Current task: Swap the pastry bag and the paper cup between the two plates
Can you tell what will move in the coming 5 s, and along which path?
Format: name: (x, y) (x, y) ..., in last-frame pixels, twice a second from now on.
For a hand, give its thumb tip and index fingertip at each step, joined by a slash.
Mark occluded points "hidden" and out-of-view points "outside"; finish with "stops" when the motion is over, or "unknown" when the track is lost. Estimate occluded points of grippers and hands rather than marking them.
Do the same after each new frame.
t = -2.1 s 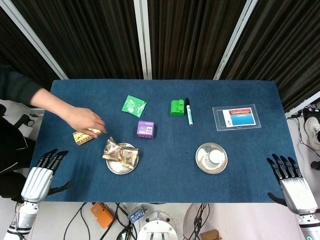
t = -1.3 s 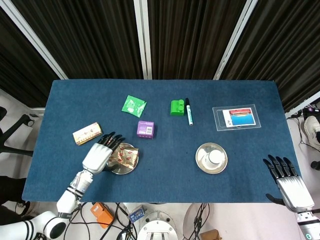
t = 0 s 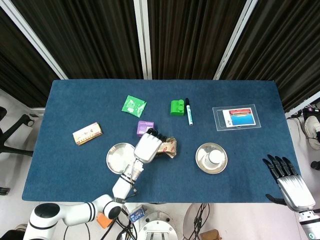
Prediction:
white paper cup: (214, 158) (214, 158) (214, 158) (214, 159) (212, 161) (203, 161) (180, 170) (164, 176) stops
left robot hand: (162, 155)/(166, 139) (163, 155)/(173, 128) (121, 160)/(129, 128) (94, 166)/(95, 133) (93, 166)/(94, 133) (88, 164)/(87, 131) (79, 165)/(76, 131) (77, 164)/(72, 130) (76, 163)/(71, 128) (75, 161)/(70, 126) (75, 160)/(70, 126)
right robot hand: (266, 195)/(262, 159) (264, 194)/(260, 159) (244, 178)/(236, 145) (218, 167)/(207, 139) (217, 168)/(210, 147) (209, 169)/(201, 149) (189, 176)/(176, 157) (177, 177)/(159, 153) (181, 161)/(165, 132) (172, 152)/(159, 127) (167, 152)/(158, 133)

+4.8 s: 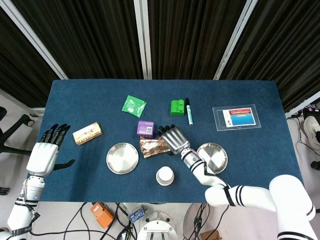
gold and red pastry bag: (158, 145) (157, 145) (179, 140) (201, 147) (208, 153) stops
white paper cup: (165, 176) (165, 176) (165, 176) (165, 176) (165, 176) (165, 176) (165, 176) (165, 176) (165, 176) (164, 174) (124, 154)
left robot hand: (75, 160)/(70, 125) (74, 160)/(69, 126) (72, 163)/(67, 129) (74, 165)/(70, 131) (78, 170)/(76, 135) (97, 182)/(100, 146) (149, 194)/(161, 162) (161, 189)/(175, 161) (165, 186)/(174, 167) (165, 183)/(171, 166) (127, 162)/(129, 145)
right robot hand: (168, 152)/(158, 132) (165, 152)/(158, 136) (189, 150)/(181, 133) (211, 156)/(203, 139) (219, 168)/(209, 142) (231, 170)/(226, 136) (266, 173)/(274, 136) (266, 175)/(272, 138) (266, 174)/(274, 137) (267, 174)/(274, 138) (265, 176)/(271, 139)

